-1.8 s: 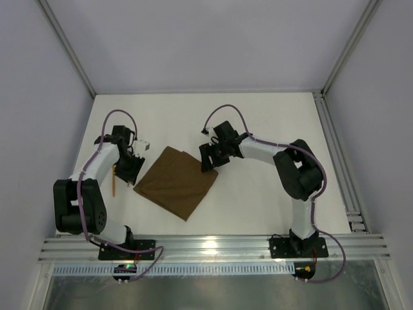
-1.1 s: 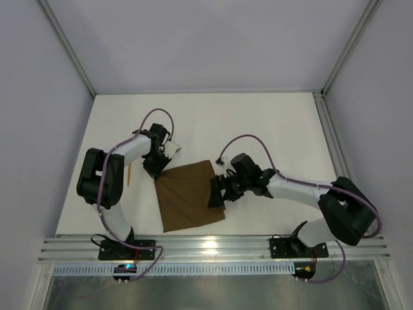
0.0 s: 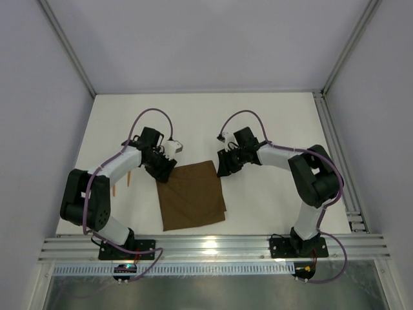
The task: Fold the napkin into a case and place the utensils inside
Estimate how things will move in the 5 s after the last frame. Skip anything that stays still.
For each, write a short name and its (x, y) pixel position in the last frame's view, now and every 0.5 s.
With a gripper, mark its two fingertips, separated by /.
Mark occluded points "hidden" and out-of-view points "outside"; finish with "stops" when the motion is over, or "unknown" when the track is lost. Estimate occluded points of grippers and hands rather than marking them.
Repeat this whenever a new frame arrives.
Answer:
brown cloth napkin: (190, 196) (189, 196) (189, 196) (189, 196) (189, 197) (188, 197) (188, 197) (187, 196) (185, 194) (183, 194) (181, 194)
robot's left gripper: (160, 174)/(167, 181) (163, 177)/(164, 178) (163, 177)/(164, 179) (161, 176)/(164, 179) (161, 177)/(164, 180) (158, 175)/(164, 181) (160, 178)/(160, 178) (154, 176)/(154, 176) (150, 173)/(158, 179) (153, 178)/(153, 178) (150, 175)/(150, 175)
robot's right gripper: (218, 176)/(223, 173) (219, 180)/(219, 180) (218, 177)/(219, 177) (215, 178)/(219, 175) (217, 177)/(217, 177) (211, 172)/(211, 172) (203, 168)/(203, 168) (204, 169)/(204, 169) (201, 162)/(201, 162) (198, 163)/(199, 162) (194, 165)/(198, 161)

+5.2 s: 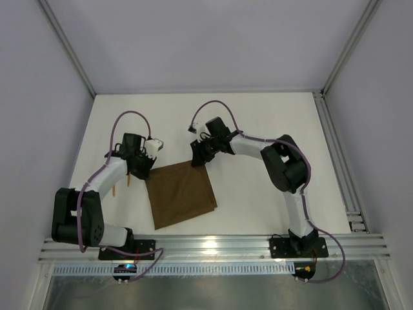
brown cloth napkin: (180, 194) (179, 194) (178, 194) (176, 192) (176, 192) (176, 192) (176, 189) (176, 186) stops
robot's left gripper: (148, 176)/(148, 176) (147, 180)/(147, 180) (147, 176)/(147, 177) (148, 171)/(148, 171) (140, 169)/(149, 173) (147, 178)/(148, 178) (150, 171)/(150, 171) (156, 166)/(156, 166) stops
robot's right gripper: (192, 166)/(196, 162) (188, 166)/(191, 162) (191, 166)/(191, 166) (195, 156)/(195, 156) (198, 160)/(205, 156) (199, 162)/(202, 161) (200, 163)/(200, 163) (197, 163)/(206, 157) (176, 159)/(173, 142) (167, 175)/(164, 164) (184, 175)/(184, 172)

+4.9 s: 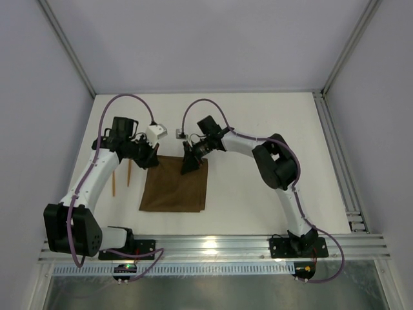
brown cloth napkin: (176, 184) (177, 183) (179, 181) (186, 179) (193, 174) (196, 170) stops
robot's left gripper: (158, 163)/(158, 164) (158, 162)/(158, 162) (156, 157)/(156, 157) (160, 153)/(160, 154) (168, 153)/(168, 153) (158, 147)/(169, 150) (150, 164)/(162, 171) (158, 189)/(165, 196) (163, 191)/(168, 195) stops
robot's right gripper: (181, 174)/(181, 171) (195, 171)/(195, 171) (198, 167)/(198, 167) (203, 163)/(203, 163) (210, 155)/(210, 155) (218, 147)/(225, 143) (227, 153)/(240, 145) (218, 192)/(226, 188) (216, 191)/(221, 190) (218, 190)/(218, 190) (221, 194)/(221, 194)

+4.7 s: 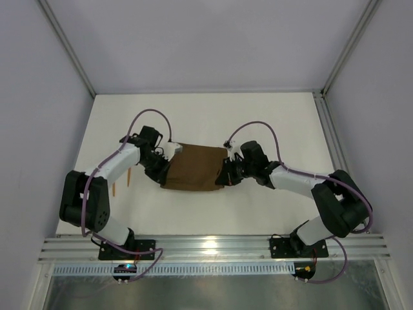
brown cloth napkin: (196, 168) (201, 174) (202, 175) (204, 171) (204, 169) (204, 168) (205, 166) (205, 166) (205, 165) (204, 168) (200, 177)
robot's left gripper: (165, 184)/(165, 184) (159, 194)/(165, 199) (167, 167)/(169, 169) (173, 158)/(175, 160) (172, 154)/(177, 157) (186, 167)/(192, 181) (182, 188)/(184, 204) (180, 185)/(180, 189) (177, 171)/(177, 171) (176, 173)/(176, 173) (175, 175)/(175, 175)
robot's right gripper: (216, 183)/(216, 183) (221, 196)/(226, 195) (222, 174)/(225, 173) (223, 185)/(223, 185) (229, 177)/(233, 175) (237, 179)/(246, 177) (233, 182)/(240, 180) (233, 181)/(240, 180) (234, 172)/(244, 157) (221, 202)/(223, 184) (222, 191)/(222, 190)

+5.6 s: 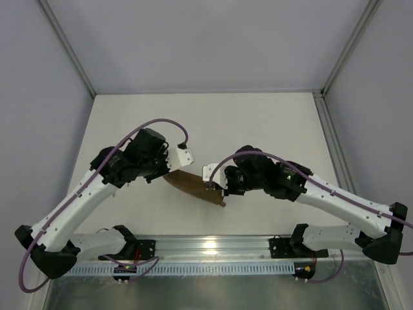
brown cloth napkin: (196, 187) (196, 204) (197, 214) (196, 209) (197, 191) (196, 179) (187, 177) (177, 206) (192, 182) (203, 164) (206, 160)
robot's left gripper: (160, 168)/(161, 168) (162, 179)/(162, 179) (164, 186)/(164, 186) (164, 183)/(164, 183) (176, 159)/(176, 159) (183, 145)/(183, 145) (156, 140)/(156, 140) (147, 171)/(147, 172) (168, 165)/(168, 165) (188, 131)/(189, 132) (175, 129)/(182, 134)
robot's right gripper: (218, 186)/(218, 186) (218, 217)/(218, 217) (220, 225)/(220, 225) (222, 200)/(222, 200) (226, 172)/(226, 172) (229, 162)/(229, 162) (215, 153)/(215, 153) (208, 201)/(208, 201) (221, 179)/(221, 179) (234, 154)/(234, 154) (235, 150)/(243, 148)

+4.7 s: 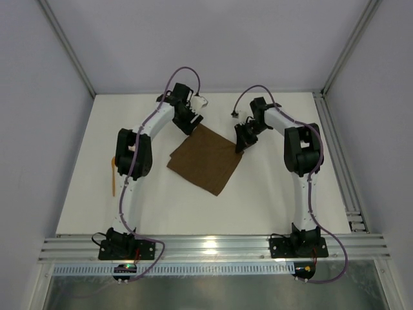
robot's left gripper: (181, 125)/(191, 134) (168, 137)/(172, 140) (172, 152)/(177, 155) (175, 160)/(176, 160) (176, 163)/(176, 163) (176, 163)/(176, 163) (176, 166)/(176, 166) (170, 163)/(173, 165) (168, 154)/(173, 156) (186, 162)/(192, 172) (219, 178)/(220, 186)
robot's right gripper: (236, 153)/(237, 152) (234, 139)/(246, 137) (199, 130)/(209, 128) (194, 132)/(203, 132) (186, 142)/(194, 141) (189, 142)/(190, 142) (190, 135)/(190, 135) (186, 136)/(193, 136) (187, 121)/(198, 120) (217, 159)/(225, 157) (245, 167)/(252, 169)

